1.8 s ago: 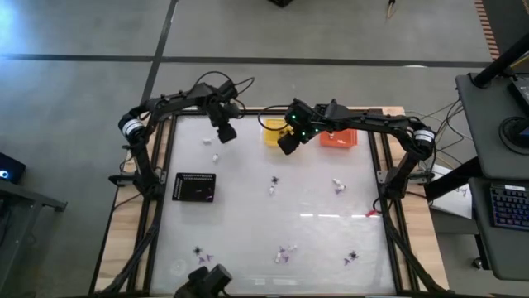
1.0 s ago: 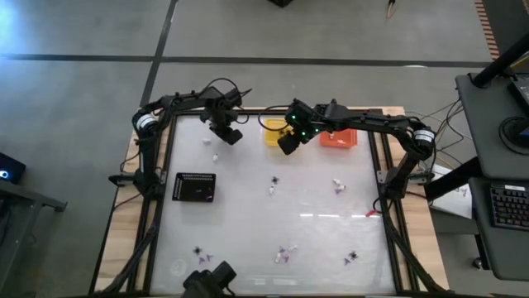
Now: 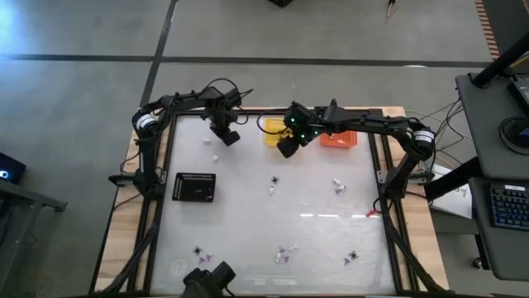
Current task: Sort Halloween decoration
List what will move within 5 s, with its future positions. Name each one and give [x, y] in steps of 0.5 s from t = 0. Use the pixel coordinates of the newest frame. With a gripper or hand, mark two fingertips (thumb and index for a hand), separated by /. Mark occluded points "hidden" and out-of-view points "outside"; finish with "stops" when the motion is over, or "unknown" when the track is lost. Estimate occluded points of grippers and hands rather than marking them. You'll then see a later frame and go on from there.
robot's left gripper: [223, 139]/[223, 139] [219, 133]/[219, 134] [226, 131]/[226, 135] [226, 133]/[226, 137] [227, 133]/[227, 137] [229, 137]/[229, 141] [234, 134]/[234, 138] [235, 135]/[236, 138] [234, 137]/[236, 141] [233, 141]/[233, 141] [228, 141]/[228, 141]

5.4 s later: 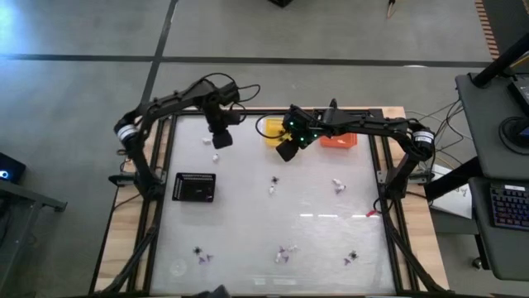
robot's left gripper: [225, 143]/[225, 143] [206, 166]/[206, 166] [199, 191]/[199, 191] [201, 187]/[202, 188] [199, 186]/[200, 190] [202, 179]/[202, 183] stops
robot's right gripper: [284, 149]/[289, 146] [286, 151]/[290, 147] [286, 151]/[290, 147] [286, 151]/[290, 147] [285, 150]/[289, 146] [272, 161]/[276, 158] [270, 190]/[274, 187] [278, 214]/[283, 212] [294, 237]/[299, 235] [289, 246]/[294, 245] [292, 246]/[297, 244]

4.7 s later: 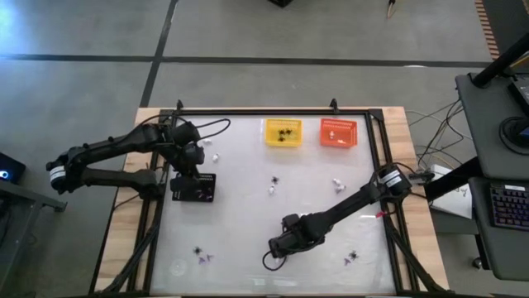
human hand: outside outside outside outside outside outside outside outside outside [73, 21]/[72, 29] [152, 38]/[148, 45]
robot's left gripper: [200, 179]/[199, 183] [200, 179]/[199, 183] [200, 178]/[200, 183] [201, 178]/[200, 182] [202, 178]/[201, 182] [202, 178]/[201, 182] [202, 178]/[201, 182] [202, 177]/[202, 182] [202, 177]/[202, 182] [203, 173]/[203, 177] [202, 169]/[203, 173]
robot's right gripper: [289, 249]/[294, 248] [293, 246]/[299, 244] [293, 249]/[300, 248] [292, 247]/[299, 246] [292, 246]/[299, 246] [290, 249]/[295, 249] [292, 249]/[292, 249] [298, 232]/[299, 232] [316, 184]/[317, 184] [338, 143]/[338, 143] [339, 131]/[339, 131]

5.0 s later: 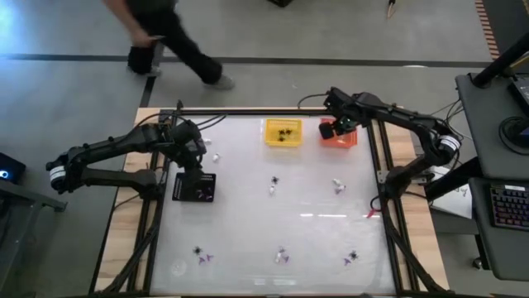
human hand: [152, 38]/[148, 45] [236, 36]/[232, 42] [312, 36]/[307, 43] [418, 51]/[413, 57] [463, 73]/[455, 79] outside outside outside outside outside outside
robot's left gripper: [202, 169]/[203, 173] [198, 171]/[200, 175] [198, 170]/[200, 174] [201, 171]/[203, 175] [200, 172]/[202, 176] [194, 174]/[195, 179] stops
robot's right gripper: [339, 131]/[339, 131] [343, 129]/[345, 128] [340, 129]/[346, 127] [334, 131]/[341, 129] [328, 153]/[336, 149] [333, 181]/[341, 179] [343, 215]/[352, 215] [347, 245]/[357, 246] [351, 252]/[361, 253] [352, 255]/[361, 255] [353, 260]/[361, 260]

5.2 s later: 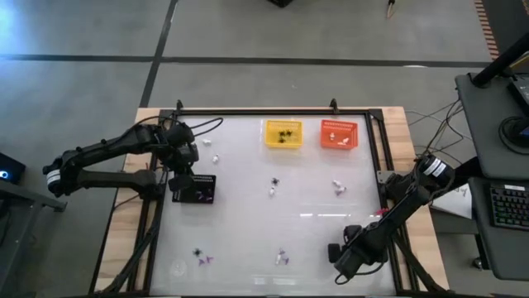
robot's right gripper: [354, 260]/[358, 260] [357, 262]/[357, 262] [359, 260]/[359, 260] [359, 259]/[359, 259] [356, 260]/[361, 260] [356, 256]/[363, 257] [359, 260]/[366, 260] [362, 262]/[364, 261] [362, 264]/[362, 264] [357, 266]/[357, 266] [347, 259]/[347, 259]

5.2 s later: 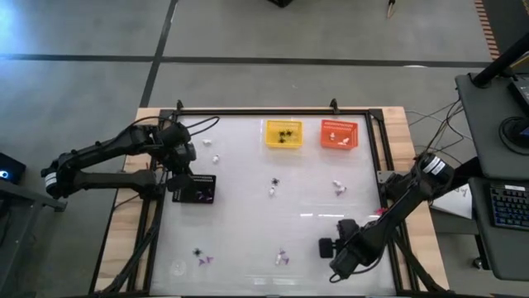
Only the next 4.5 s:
robot's left gripper: [192, 175]/[192, 180] [192, 174]/[192, 179] [192, 174]/[192, 179] [192, 174]/[192, 179] [192, 174]/[192, 179] [192, 175]/[193, 179] [196, 174]/[198, 178] [206, 172]/[209, 175] [213, 163]/[216, 166] [216, 158]/[220, 161]
robot's right gripper: [341, 251]/[341, 251] [325, 224]/[325, 224] [305, 192]/[305, 192] [294, 152]/[294, 152] [292, 133]/[292, 133] [292, 130]/[293, 130] [293, 128]/[297, 125] [299, 136]/[303, 132] [304, 151]/[308, 146] [303, 154]/[307, 150]

